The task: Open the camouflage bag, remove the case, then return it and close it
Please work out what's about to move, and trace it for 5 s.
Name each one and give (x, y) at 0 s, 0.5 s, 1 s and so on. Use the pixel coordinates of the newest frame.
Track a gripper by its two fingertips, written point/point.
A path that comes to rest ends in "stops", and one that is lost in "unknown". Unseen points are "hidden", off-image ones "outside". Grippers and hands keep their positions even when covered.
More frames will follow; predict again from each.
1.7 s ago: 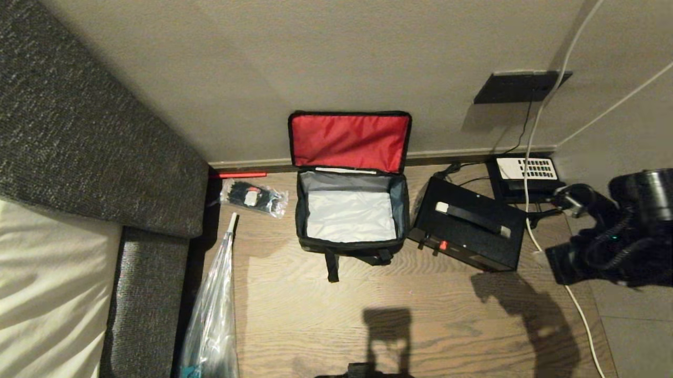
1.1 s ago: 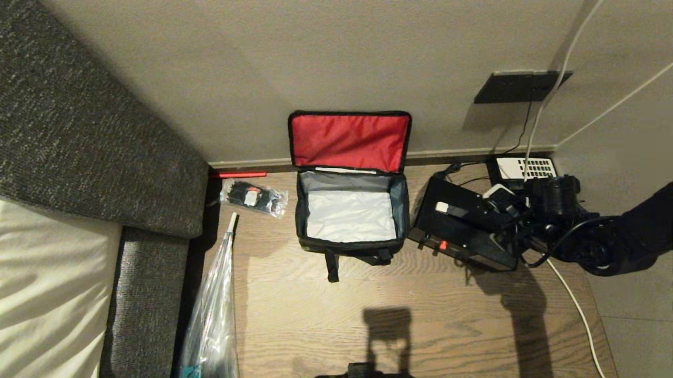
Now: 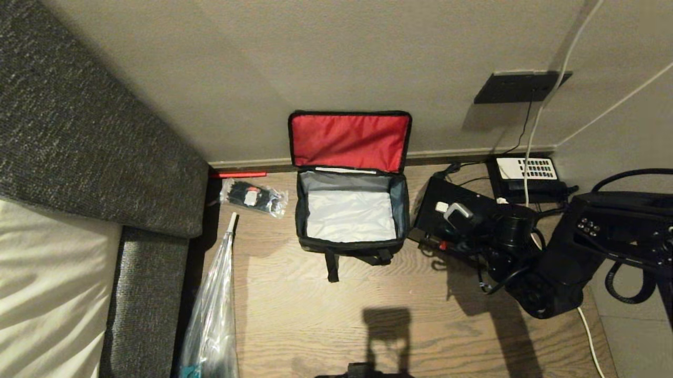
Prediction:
black case with handle: (467, 224) (467, 224) (467, 224) (467, 224) (467, 224) (467, 224) (467, 224) (468, 223) (485, 213) (481, 200) (467, 197)
robot's right gripper: (468, 232)/(495, 203) (462, 233)/(486, 204) (473, 225)/(494, 195) (473, 225)/(494, 195) (475, 226)/(495, 197) (476, 236)/(494, 207) (481, 234)/(489, 221) (485, 227)/(487, 224) (498, 200)/(501, 197) (518, 172)/(521, 169) (530, 147)/(531, 146)

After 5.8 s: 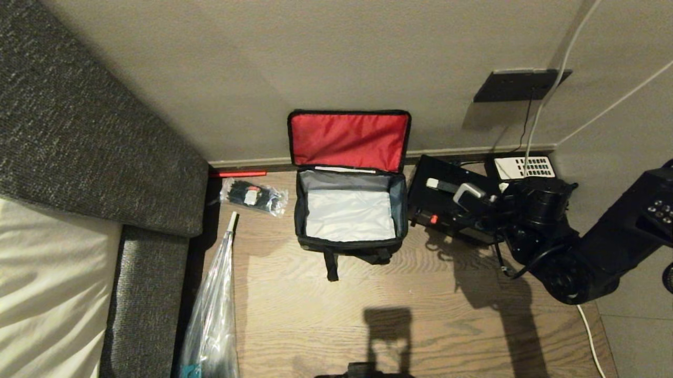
robot's right gripper: (491, 196)/(498, 187) (466, 216)/(484, 192) (458, 219)/(476, 189) (457, 214)/(475, 182) (454, 213)/(473, 181) (453, 205)/(473, 175) (461, 194)/(483, 166) (460, 200)/(483, 173) (458, 200)/(483, 175) (456, 202)/(479, 177) (451, 206)/(473, 181)

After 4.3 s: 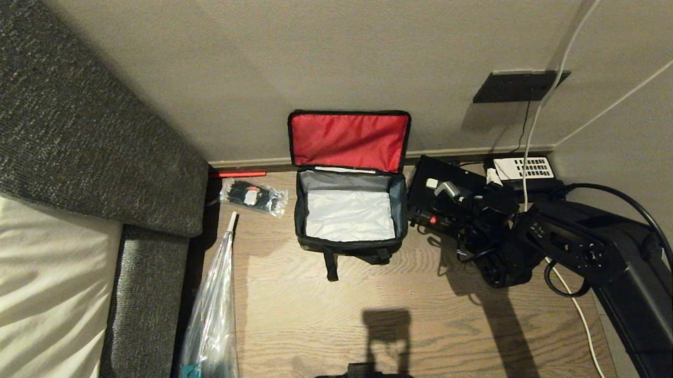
black case with handle: (460, 202) (460, 202) (460, 202) (460, 202) (460, 202) (460, 202) (460, 200) (462, 196) (467, 189) (475, 180) (488, 169)
robot's right gripper: (457, 202)/(483, 177) (452, 205)/(474, 180) (452, 206)/(474, 181) (455, 202)/(476, 179) (463, 198)/(467, 194) (466, 195)/(467, 194) (465, 194)/(466, 192) (467, 175)/(468, 174) (477, 162)/(478, 160) (491, 152)/(492, 150) (511, 132)/(513, 130)

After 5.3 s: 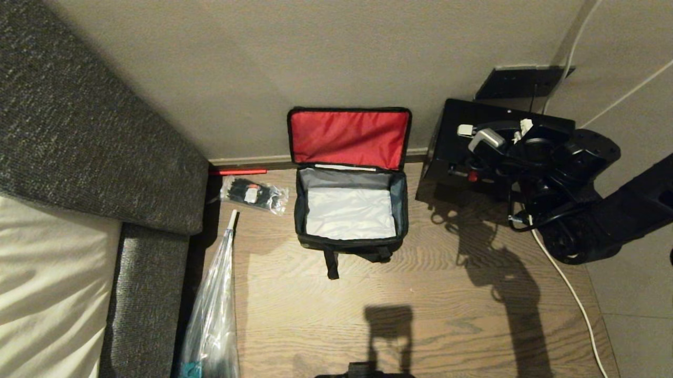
black case with handle: (494, 160) (488, 157) (478, 157) (463, 157) (456, 161) (424, 169) (392, 176) (371, 184) (356, 189) (351, 192) (347, 193)
robot's right gripper: (524, 116)/(526, 114) (520, 112)/(522, 109) (505, 111)/(507, 108) (483, 111)/(486, 108) (475, 116)/(478, 113) (443, 125)/(445, 122) (405, 133)/(407, 130) (375, 141)/(376, 139) (358, 154)/(359, 151) (351, 158)/(352, 156) (349, 160)/(350, 158)

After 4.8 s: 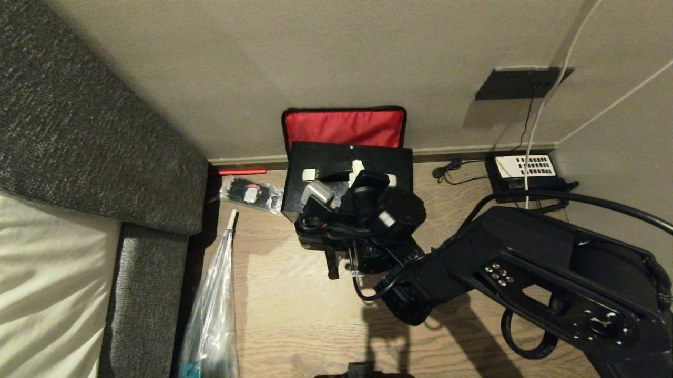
black case with handle: (347, 192) (346, 195) (352, 193) (354, 196) (354, 198) (355, 203) (355, 212) (352, 219) stops
camouflage bag with red lining: (347, 184) (346, 184) (350, 184) (353, 184) (354, 184) (356, 185) (359, 188) (360, 191) stops
robot's right gripper: (349, 159)/(350, 157) (348, 163)/(349, 161) (355, 162)/(357, 160) (359, 165)/(360, 163) (355, 172)/(357, 170) (355, 179)/(357, 177) (354, 192)/(355, 190) (352, 203)/(354, 201) (347, 213)/(359, 195) (357, 204)/(369, 185) (409, 176)/(409, 175)

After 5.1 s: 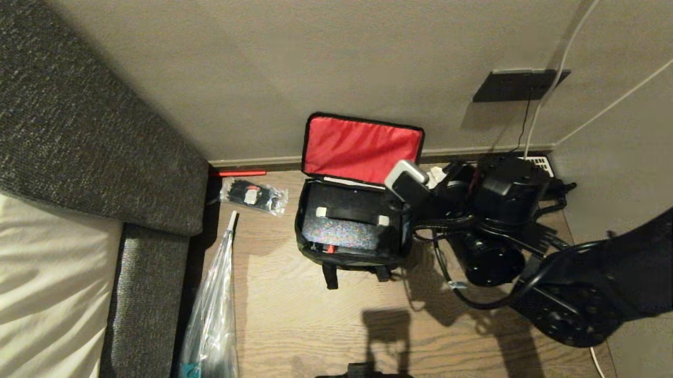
black case with handle: (352, 222) (352, 222) (352, 222) (352, 222) (352, 222) (352, 223) (352, 226) (355, 261) (355, 262) (356, 257) (356, 249)
camouflage bag with red lining: (359, 194) (359, 194) (359, 194) (359, 194) (359, 194) (359, 195) (359, 198) (362, 234) (362, 234) (364, 226) (366, 215)
robot's right gripper: (430, 173)/(431, 172) (564, 233)/(566, 232) outside outside stops

